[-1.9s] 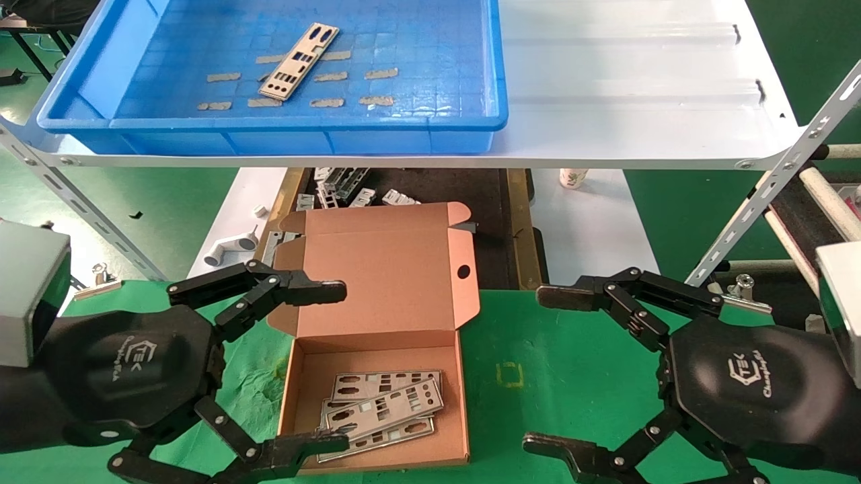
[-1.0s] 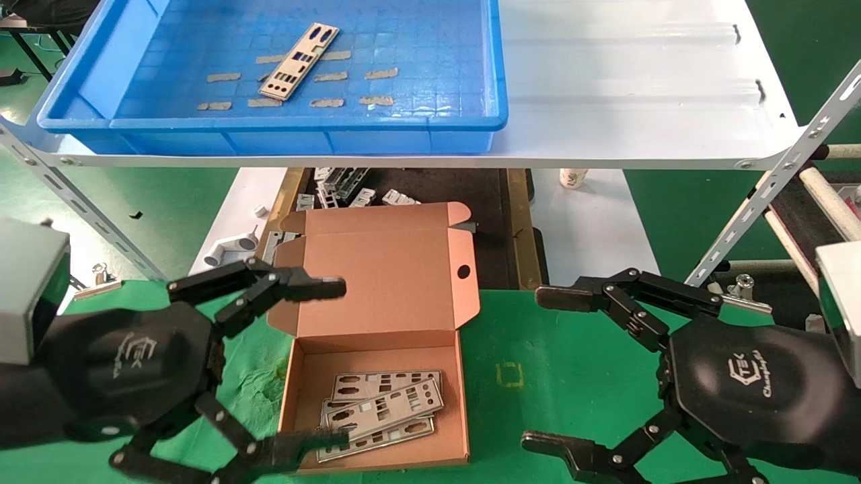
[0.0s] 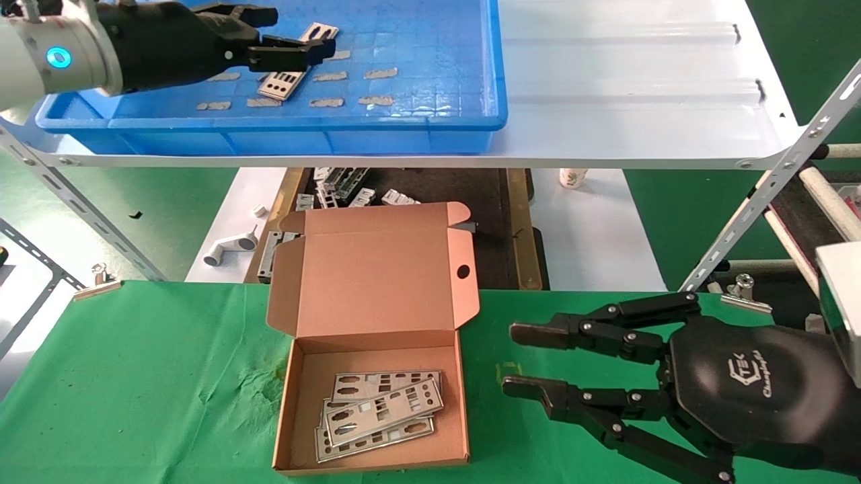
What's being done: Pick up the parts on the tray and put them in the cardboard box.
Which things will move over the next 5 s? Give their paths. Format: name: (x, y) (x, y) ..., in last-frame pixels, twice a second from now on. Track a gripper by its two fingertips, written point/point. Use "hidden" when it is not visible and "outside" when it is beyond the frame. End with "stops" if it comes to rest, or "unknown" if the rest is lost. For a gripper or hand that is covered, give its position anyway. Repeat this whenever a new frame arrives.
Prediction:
metal I/O shield plate: (300, 61) (300, 61) (300, 61) (303, 63) (307, 66) (305, 54) (287, 1) (322, 131) (358, 261) (394, 391) (389, 390)
left gripper: (276, 16)/(334, 47) (270, 34)/(328, 66) (275, 47)/(330, 75) (283, 55)/(325, 76) (289, 56)/(316, 70) (288, 44)/(315, 58) outside outside outside (389, 367)/(387, 407) (383, 364)/(383, 404)
right gripper: (510, 332)/(503, 386) (507, 350)/(506, 363) stops

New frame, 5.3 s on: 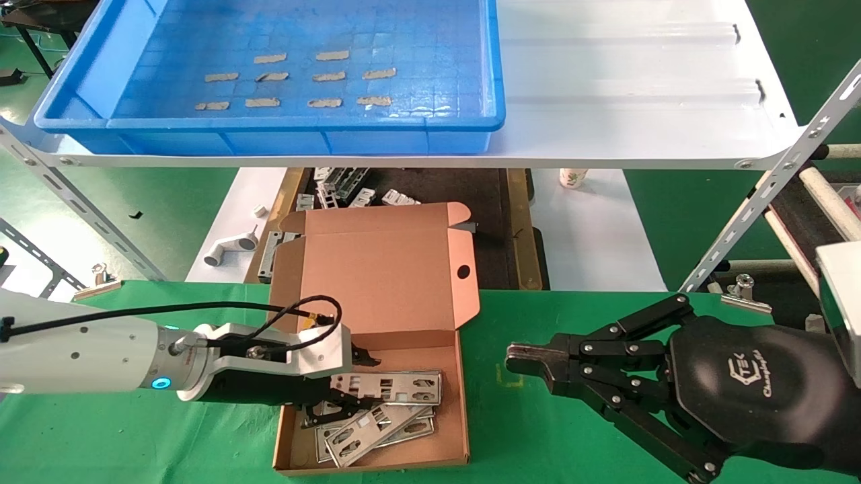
left gripper: (379, 362)/(381, 402) (373, 311)/(379, 378) (378, 296)/(391, 390) (375, 297)/(390, 399) (369, 296)/(381, 414) (351, 292)/(356, 433) (341, 289)/(343, 444) stops
right gripper: (507, 352)/(506, 362) (507, 352)/(506, 362) (507, 350)/(506, 363) (510, 332)/(503, 384) (525, 308)/(511, 421) (533, 300)/(520, 434) (538, 296)/(525, 442) stops

